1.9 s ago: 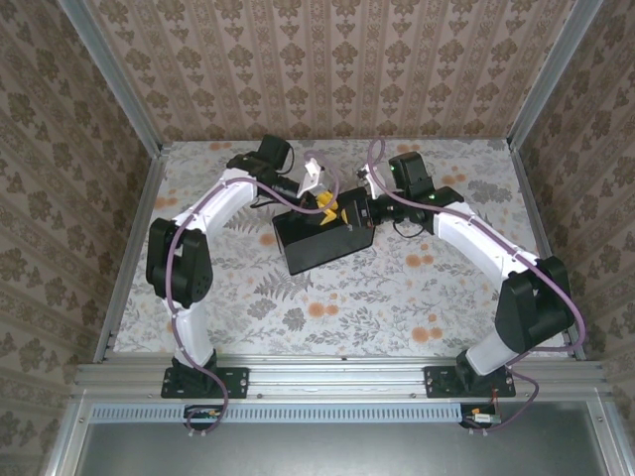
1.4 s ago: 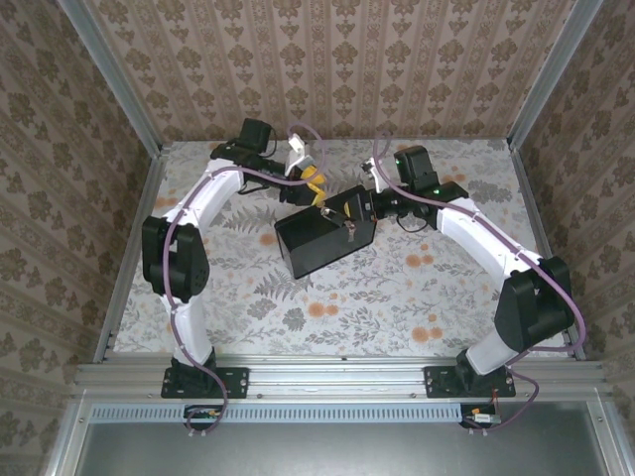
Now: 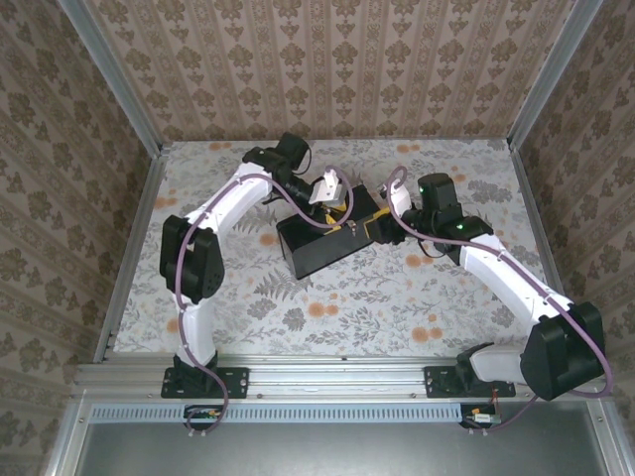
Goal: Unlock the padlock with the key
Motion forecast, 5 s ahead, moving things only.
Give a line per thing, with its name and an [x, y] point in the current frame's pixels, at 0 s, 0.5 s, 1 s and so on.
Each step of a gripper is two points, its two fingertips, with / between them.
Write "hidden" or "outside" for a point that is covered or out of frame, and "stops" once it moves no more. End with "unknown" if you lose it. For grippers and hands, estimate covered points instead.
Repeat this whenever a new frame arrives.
robot's right gripper: [365, 225]/[374, 217] [360, 231]/[368, 222] [356, 226]/[364, 213] [349, 226]/[356, 213] [347, 228]/[352, 218] [345, 224]/[350, 214] [345, 220]/[346, 219] [343, 217]/[343, 217] [343, 224]/[348, 216] [349, 229]/[355, 219] [344, 224]/[349, 214]

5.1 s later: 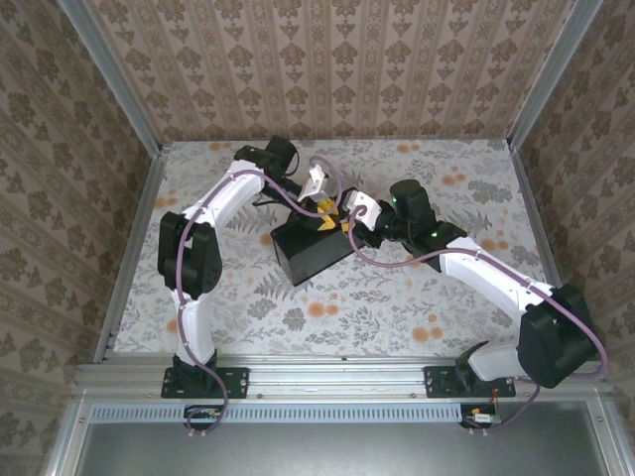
small black padlock: [336, 218] [336, 218] [335, 219] [334, 219] [331, 219] [327, 221] [322, 224] [317, 227] [314, 230] [312, 229] [316, 226]
small silver keys on ring: [346, 227] [345, 227] [345, 228] [344, 229] [340, 231] [335, 235] [332, 237] [328, 240] [324, 242] [322, 243] [330, 240]
robot's left gripper: [336, 217]/[334, 224] [336, 217]/[334, 224] [336, 218]/[333, 225] [335, 218]/[333, 225] [333, 218]/[331, 225] [337, 217]/[335, 222] [323, 190]/[322, 205] [298, 177]/[307, 189] [268, 179]/[284, 184] [274, 207]/[289, 212] [279, 208]/[291, 213]
robot's right gripper: [344, 225]/[348, 214] [344, 226]/[347, 217] [343, 224]/[344, 222] [341, 225]/[342, 225] [338, 225]/[338, 225] [335, 227]/[335, 227] [333, 223]/[337, 221] [326, 223]/[337, 217] [316, 242]/[325, 223] [316, 237]/[321, 224] [317, 230]/[322, 222]

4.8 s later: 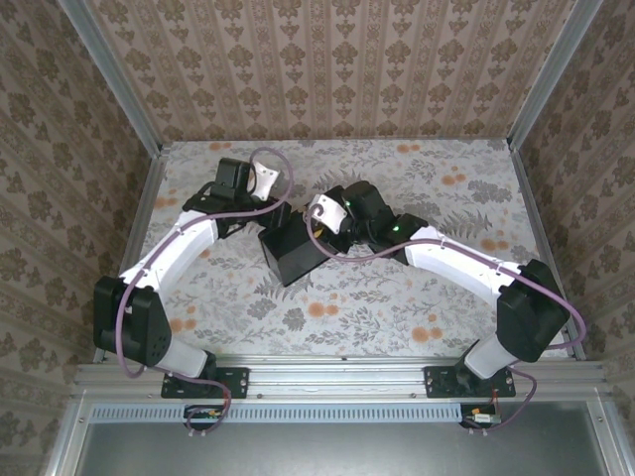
black tin box with Starry Night lid: [308, 235] [316, 239] [319, 241] [320, 242] [321, 244] [321, 246] [321, 246] [321, 232] [322, 220] [320, 209] [323, 197]
small black padlock: [312, 227] [323, 225] [329, 224] [332, 224] [332, 228] [331, 232] [330, 232] [332, 219] [327, 204] [326, 191] hidden
small silver keys on ring: [322, 241] [341, 238] [346, 239] [348, 241] [346, 244] [344, 246] [343, 244] hidden hidden hidden hidden
robot's left gripper: [276, 207]/[289, 212] [285, 211]/[296, 216] [292, 217]/[303, 222] [292, 218]/[303, 223] [289, 219]/[301, 224] [285, 230]/[298, 235] [281, 235]/[295, 240] [296, 236]/[310, 240] [304, 229]/[317, 233] [305, 231]/[318, 234] [300, 253]/[312, 254]
robot's right gripper: [317, 233]/[322, 222] [317, 219]/[322, 213] [321, 212]/[326, 207] [332, 216]/[342, 208] [333, 232]/[346, 221] [335, 233]/[348, 221] [337, 228]/[343, 222] [335, 215]/[343, 211] [329, 202]/[338, 201] [325, 188]/[333, 189] [330, 173]/[338, 176]

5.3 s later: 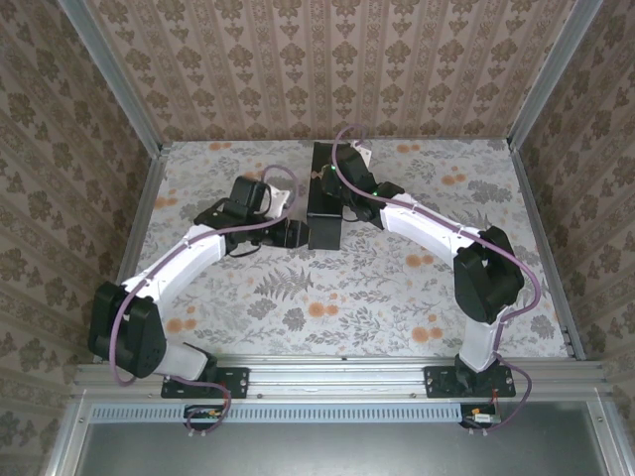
black tin box with Starry Night lid: [326, 195] [330, 189] [336, 186] [343, 181] [345, 180] [347, 179] stops
robot's left gripper: [295, 235]/[309, 237] [296, 206]/[312, 206] [301, 191]/[317, 191] [311, 177]/[329, 179] [319, 178]/[335, 181] [325, 181]/[341, 184] [331, 186]/[346, 189] [328, 188]/[342, 188] [305, 170]/[321, 170] [276, 182]/[293, 180] [268, 184]/[286, 182]
robot's right gripper: [331, 173]/[340, 176] [334, 167]/[342, 171] [341, 163]/[347, 168] [346, 159]/[353, 165] [348, 156]/[354, 160] [355, 156]/[362, 159] [351, 146]/[357, 150] [378, 134]/[385, 138] [404, 199]/[411, 203] [397, 214]/[417, 223] [340, 172]/[373, 178]

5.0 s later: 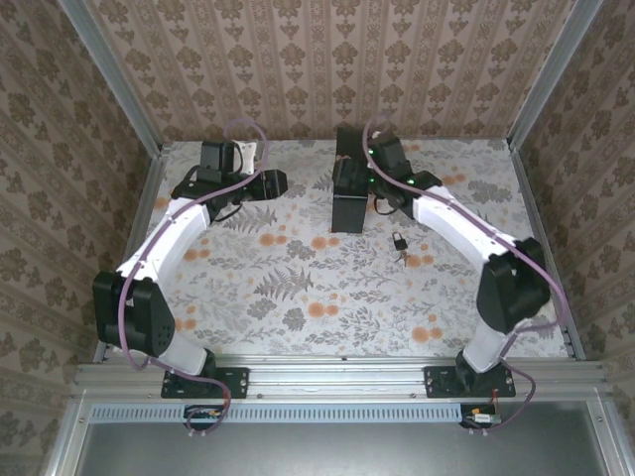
black tin box with Starry Night lid: [350, 179] [348, 179] [319, 199] [290, 219] [283, 227] [304, 223] [304, 222] [304, 220] [292, 222] stops
robot's left gripper: [268, 184]/[286, 182] [267, 183]/[285, 182] [248, 180]/[267, 178] [242, 183]/[261, 181] [217, 195]/[239, 191] [250, 202]/[269, 201] [278, 231]/[292, 232] [284, 226]/[299, 228] [277, 222]/[300, 225] [193, 232]/[228, 232] [197, 229]/[230, 229]
robot's right gripper: [340, 171]/[373, 178] [332, 187]/[362, 189] [314, 216]/[333, 226] [287, 253]/[305, 265] [293, 238]/[324, 237] [312, 239]/[338, 245] [304, 241]/[329, 250] [316, 236]/[343, 245] [350, 228]/[380, 232] [425, 224]/[460, 225] [423, 222]/[456, 222]

